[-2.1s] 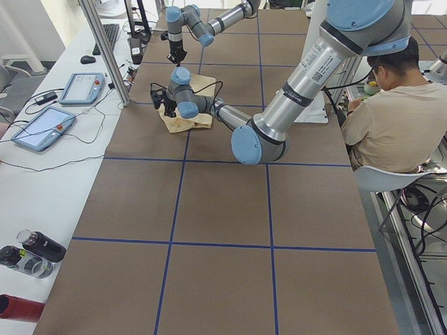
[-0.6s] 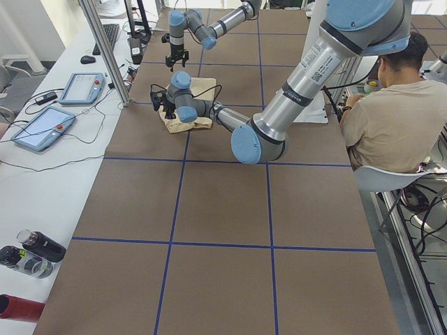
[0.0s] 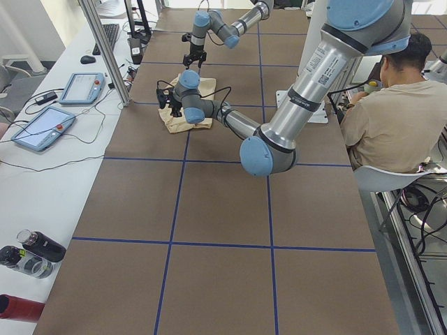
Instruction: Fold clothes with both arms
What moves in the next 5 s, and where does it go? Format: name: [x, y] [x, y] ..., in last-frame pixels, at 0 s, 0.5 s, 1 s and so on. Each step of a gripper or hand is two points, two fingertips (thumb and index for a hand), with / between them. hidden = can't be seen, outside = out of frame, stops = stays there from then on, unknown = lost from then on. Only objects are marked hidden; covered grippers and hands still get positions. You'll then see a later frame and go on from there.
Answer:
pale yellow shirt: [188, 103] [188, 103] [188, 103] [188, 103] [188, 103] [188, 103] [188, 103] [188, 103] [188, 103] [192, 101] [205, 98]
robot's left gripper: [172, 115]/[170, 108] [174, 113]/[172, 106] [174, 113]/[173, 106] [175, 115]/[173, 108] [175, 116]/[173, 109] [175, 116]/[173, 109] [175, 116]/[173, 109] [175, 116]/[173, 109] [175, 115]/[174, 108] [182, 115]/[180, 108] [188, 115]/[186, 108]
robot's right gripper: [187, 71]/[198, 68] [203, 70]/[214, 68] [212, 78]/[223, 76] [213, 80]/[222, 78] [211, 80]/[221, 78] [211, 80]/[220, 79] [211, 80]/[220, 79] [213, 81]/[217, 80] [215, 79]/[215, 79] [219, 73]/[220, 73] [234, 73]/[234, 73]

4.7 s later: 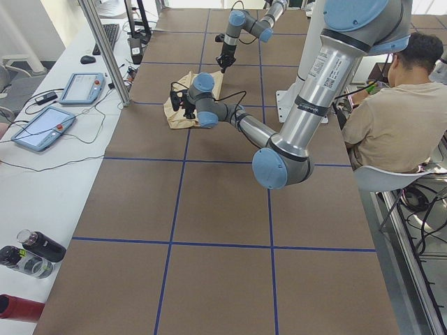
pale yellow shirt: [193, 100] [211, 97] [225, 96] [231, 96] stops
robot's left gripper: [185, 115]/[183, 108] [190, 114]/[189, 107] [195, 114]/[193, 107] [206, 115]/[204, 108] [220, 120]/[218, 114] [225, 123]/[223, 116] [224, 124]/[223, 117] [223, 124]/[222, 118] [223, 124]/[222, 119] [222, 122]/[222, 121] [215, 121]/[215, 120]
robot's right gripper: [222, 73]/[222, 73] [243, 75]/[244, 75] [267, 82]/[267, 82] [265, 75]/[271, 72] [245, 64]/[257, 60] [234, 65]/[246, 61] stops

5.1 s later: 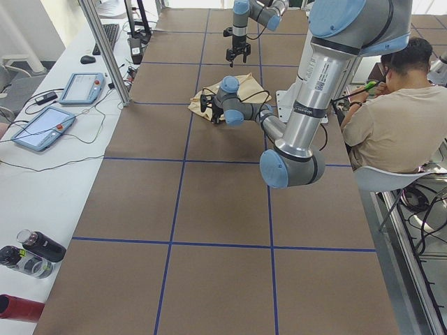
pale yellow shirt: [231, 97] [221, 102] [214, 106] stops
robot's left gripper: [212, 120]/[212, 120] [189, 116]/[189, 116] [171, 113]/[172, 111] [168, 114]/[169, 107] [176, 115]/[178, 109] [181, 122]/[183, 116] stops
robot's right gripper: [232, 67]/[244, 63] [231, 66]/[243, 62] [228, 66]/[241, 62] [223, 70]/[235, 67] [233, 80]/[241, 74] [246, 89]/[244, 81] [246, 96]/[244, 90] [249, 99]/[246, 94] [250, 97]/[247, 92] [250, 95]/[250, 95] [251, 88]/[251, 88]

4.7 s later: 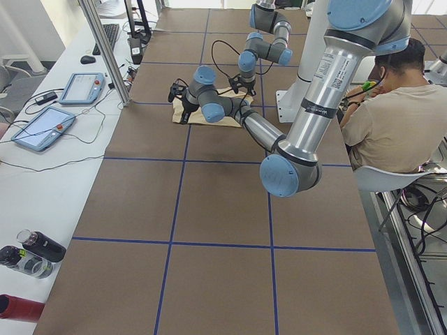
hand on the left: [363, 91]/[366, 87] [364, 91]/[367, 87] [364, 91]/[367, 87] [364, 94]/[368, 90] [364, 98]/[368, 95] [364, 99]/[369, 96] [365, 97]/[369, 94] stops
robot's right gripper: [250, 93]/[250, 93] [252, 87]/[252, 87] [251, 89]/[251, 89] [250, 90]/[249, 88] [244, 94]/[245, 86] [235, 95]/[243, 91] [236, 89]/[245, 88] [238, 89]/[249, 89] [242, 91]/[253, 91] stops

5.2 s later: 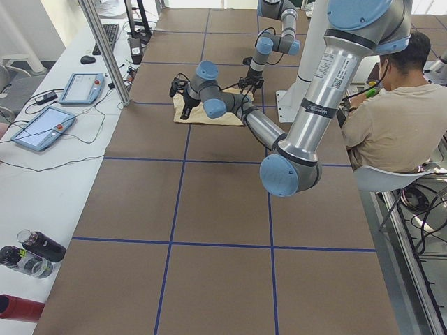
robot's left gripper: [182, 119]/[184, 112] [183, 117]/[185, 110] [183, 117]/[185, 110] [183, 117]/[185, 110] [183, 117]/[185, 110] [193, 109]/[193, 101] [217, 101]/[215, 92] [237, 106]/[232, 99] [249, 117]/[244, 110] [255, 122]/[250, 116] [257, 123]/[251, 118]
robot's right gripper: [242, 93]/[252, 93] [243, 94]/[251, 94] [247, 94]/[247, 94] [245, 94]/[245, 94] [244, 92]/[245, 92] [245, 89]/[246, 89] [248, 88]/[249, 88] stops

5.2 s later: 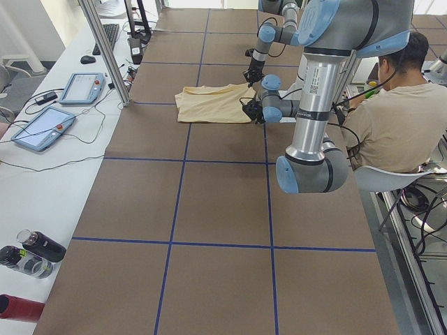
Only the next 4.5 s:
pale yellow shirt: [215, 104] [215, 104] [215, 104] [216, 103] [217, 102] [221, 101] [217, 102] [212, 103] [207, 103] [206, 104]
robot's left gripper: [256, 123]/[251, 117] [255, 122]/[250, 117] [254, 122]/[250, 117] [252, 117]/[252, 117] [254, 107]/[254, 107] [255, 99]/[255, 99] [226, 97]/[226, 97] [206, 102]/[206, 102] [194, 106]/[194, 106] [188, 109]/[188, 108]
robot's right gripper: [249, 87]/[250, 87] [249, 87]/[250, 87] [249, 87]/[250, 87] [249, 87]/[250, 87] [251, 83]/[251, 83] [251, 74]/[252, 74] [228, 72]/[229, 72] [210, 76]/[210, 76] [199, 80]/[200, 80] [192, 83]/[194, 82]

